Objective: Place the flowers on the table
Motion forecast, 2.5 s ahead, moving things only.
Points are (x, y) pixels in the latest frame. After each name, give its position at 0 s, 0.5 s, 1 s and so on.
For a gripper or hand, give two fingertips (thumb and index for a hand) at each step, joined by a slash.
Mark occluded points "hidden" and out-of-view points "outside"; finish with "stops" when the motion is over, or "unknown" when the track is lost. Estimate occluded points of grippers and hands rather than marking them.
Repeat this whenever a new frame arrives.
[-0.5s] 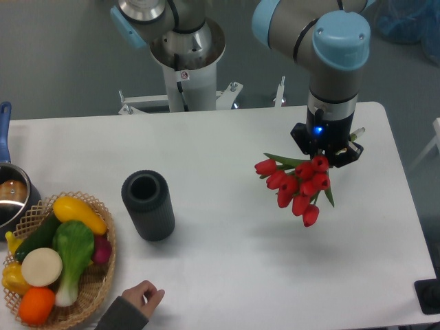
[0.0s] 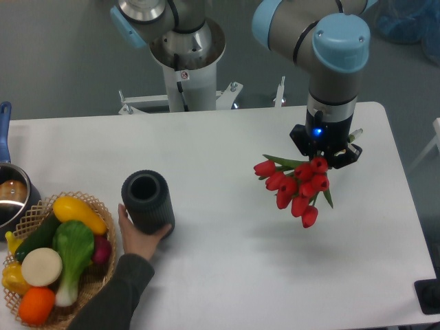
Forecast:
bunch of red tulips: (302, 182) (298, 188) (289, 202) (285, 214) (287, 227) (289, 241)
dark ribbed cylindrical vase: (148, 206) (147, 247) (148, 276) stops
robot gripper: (320, 159)/(327, 164) (316, 165)/(323, 170) (307, 183)/(313, 188) (300, 191)/(310, 198) (294, 195)/(311, 204) (289, 199)/(313, 211)
human hand: (170, 226)/(120, 205) (170, 267)/(122, 252) (163, 318)/(119, 285) outside outside outside

